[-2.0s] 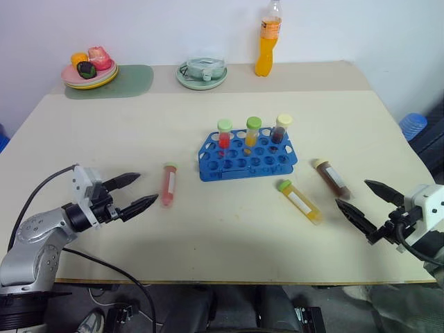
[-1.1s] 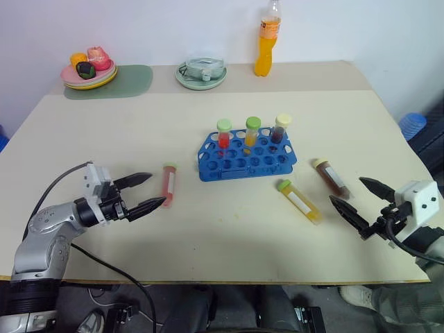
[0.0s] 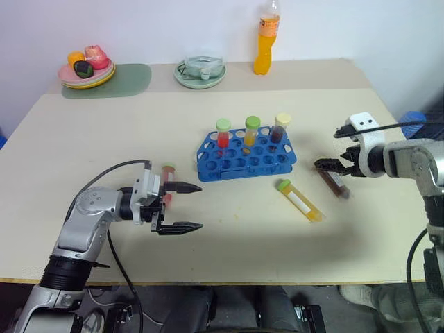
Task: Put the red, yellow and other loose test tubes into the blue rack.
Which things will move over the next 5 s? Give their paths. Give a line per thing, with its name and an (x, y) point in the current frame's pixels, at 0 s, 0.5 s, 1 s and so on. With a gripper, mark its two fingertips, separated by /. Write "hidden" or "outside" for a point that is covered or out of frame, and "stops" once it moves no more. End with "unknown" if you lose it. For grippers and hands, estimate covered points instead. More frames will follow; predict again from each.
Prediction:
brown test tube with cream cap: (332, 179) (332, 179) (331, 177) (329, 174) (304, 156) (287, 142) (281, 138) (279, 141) (280, 145) (280, 149) (280, 150)
yellow test tube with green cap: (300, 202) (300, 202) (300, 202) (300, 202) (298, 200) (295, 199) stops
left gripper: (203, 189)/(203, 225) (203, 193)/(205, 229) (202, 193)/(205, 228) (202, 192)/(205, 227) (200, 192)/(205, 227) (200, 190)/(205, 224) (200, 189)/(205, 223) (201, 190)/(206, 223) (203, 189)/(209, 222) (206, 188)/(212, 222) (207, 192)/(213, 226)
right gripper: (340, 156)/(314, 164) (335, 166)/(313, 176) (331, 165)/(312, 174) (327, 162)/(313, 171) (307, 146)/(293, 155) (295, 132)/(278, 137) (289, 130)/(272, 133) (295, 136)/(277, 141) (307, 145)/(287, 155) (320, 155)/(297, 169) (311, 172)/(292, 188)

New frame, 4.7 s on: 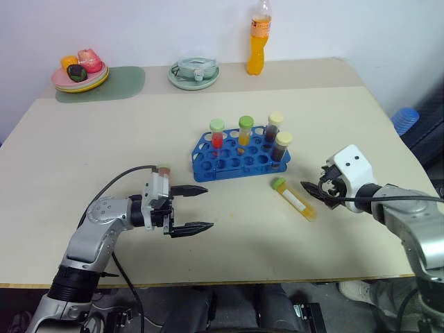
yellow test tube with green cap: (294, 199) (294, 199) (295, 201) (287, 198) (243, 157) (240, 145) (243, 140) (241, 140) (240, 143) (242, 148) (246, 152)
left gripper: (208, 190)/(214, 224) (207, 193)/(212, 228) (206, 196)/(210, 230) (205, 196)/(210, 231) (203, 195)/(208, 229) (200, 193)/(206, 226) (200, 192)/(205, 224) (196, 187)/(205, 218) (188, 179)/(201, 206) (181, 176)/(197, 202) (171, 174)/(189, 197)
right gripper: (322, 167)/(300, 182) (303, 175)/(286, 192) (289, 184)/(276, 200) (283, 185)/(273, 196) (247, 146)/(232, 156) (245, 133)/(230, 139) (249, 129)/(233, 133) (246, 130)/(231, 134) (247, 131)/(230, 137) (250, 134)/(229, 147) (261, 147)/(237, 167)

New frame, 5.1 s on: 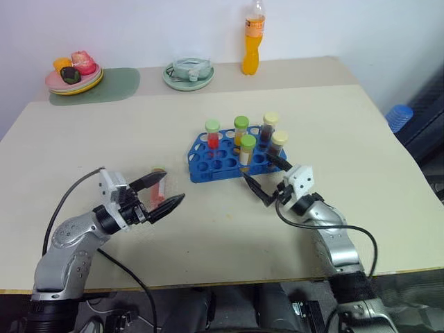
brown test tube with cream cap: (275, 148) (286, 151) stops
yellow test tube with green cap: (246, 152) (255, 154) stops
red test tube with pale green cap: (158, 189) (167, 185) (167, 185) (167, 185) (159, 185) (183, 171) (207, 158) (228, 146) (231, 146) (227, 146) (225, 151)
left gripper: (167, 172)/(185, 194) (153, 160)/(156, 163) (160, 157)/(172, 166) (161, 171)/(176, 179) (157, 171)/(170, 176) (180, 159)/(194, 164) (203, 147)/(218, 153) (223, 136)/(238, 144) (226, 137)/(241, 144) (222, 136)/(237, 143) (221, 137)/(241, 150)
right gripper: (266, 153)/(242, 173) (307, 166)/(290, 196) (302, 175)/(290, 208) (302, 172)/(288, 205) (300, 173)/(287, 205) (303, 176)/(287, 206) (305, 179)/(288, 208) (307, 180)/(288, 208) stops

